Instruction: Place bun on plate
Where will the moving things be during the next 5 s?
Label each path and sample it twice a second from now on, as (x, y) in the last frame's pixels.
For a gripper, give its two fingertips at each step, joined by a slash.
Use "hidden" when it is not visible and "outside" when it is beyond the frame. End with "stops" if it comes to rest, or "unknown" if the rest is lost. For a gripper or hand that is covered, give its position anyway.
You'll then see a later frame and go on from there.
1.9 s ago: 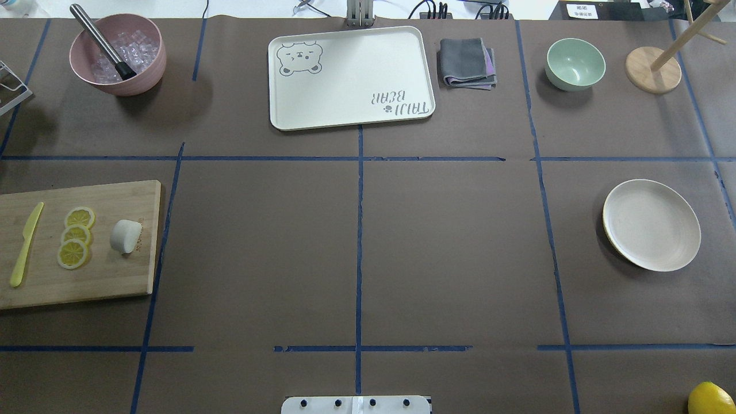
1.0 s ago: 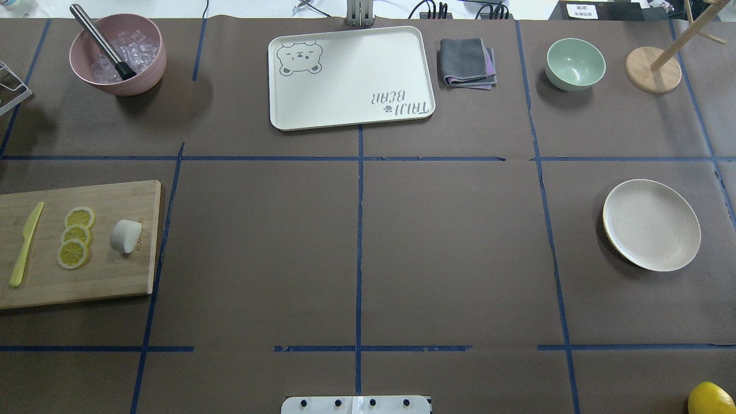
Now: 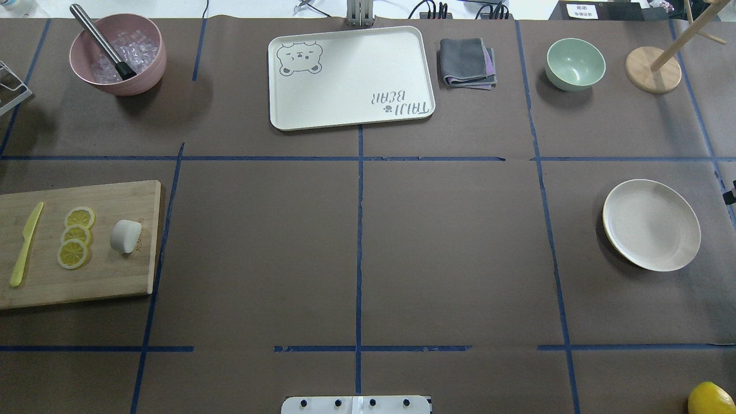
round cream plate: (652, 224) (652, 224) (652, 224) (649, 224) (636, 223) (576, 207) (465, 198) (363, 214) (344, 222) stops
robot's left gripper: outside outside outside outside outside outside outside outside outside outside (5, 197)/(47, 199)
robot's right gripper: (729, 201)/outside (687, 209)/(726, 214) (676, 220)/(713, 224) (678, 226)/(703, 229) (683, 228)/(688, 228) (638, 206)/(640, 206) (501, 206)/(503, 207) (407, 222)/(409, 223) (387, 232)/(390, 233) (391, 201)/(418, 214) (511, 144)/(551, 166)

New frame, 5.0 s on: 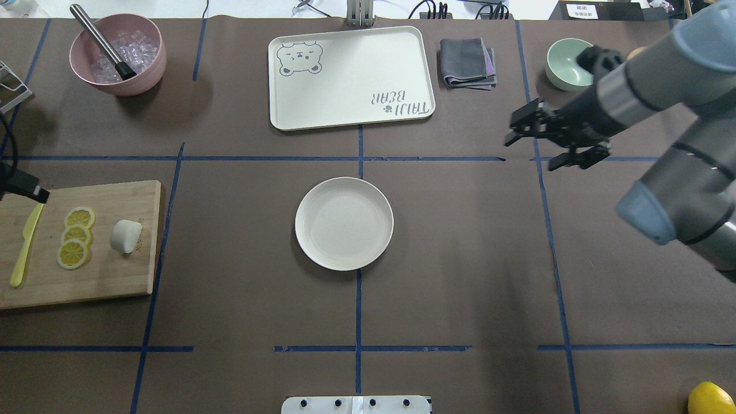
white bun: (125, 236) (125, 236) (125, 236) (125, 236) (129, 235) (159, 234) (249, 231) (330, 228) hidden hidden hidden
robot's left gripper: (0, 195)/(42, 198) (76, 220)/(118, 223) (104, 228)/(144, 234) (110, 237)/(146, 243) (115, 240)/(141, 244) (133, 238)/(146, 240) (216, 224)/(230, 223) (322, 231)/(337, 229) (348, 213)/(362, 212) (345, 218)/(359, 216) (342, 220)/(359, 218)
robot's right gripper: (503, 145)/(542, 168) (650, 154)/(691, 164) (723, 163)/outside (728, 164)/outside stops

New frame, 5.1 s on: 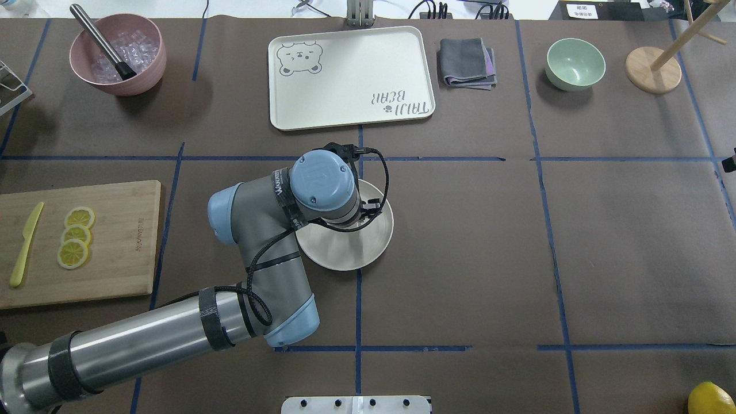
robot's left gripper: (341, 221)/(360, 218) (329, 220)/(370, 216) (310, 214)/(354, 210) (237, 192)/(285, 195) (75, 161)/(122, 174) outside outside outside outside outside outside
robot's right gripper: (728, 167)/outside (727, 167)/outside (727, 165)/outside outside outside outside outside outside outside outside outside

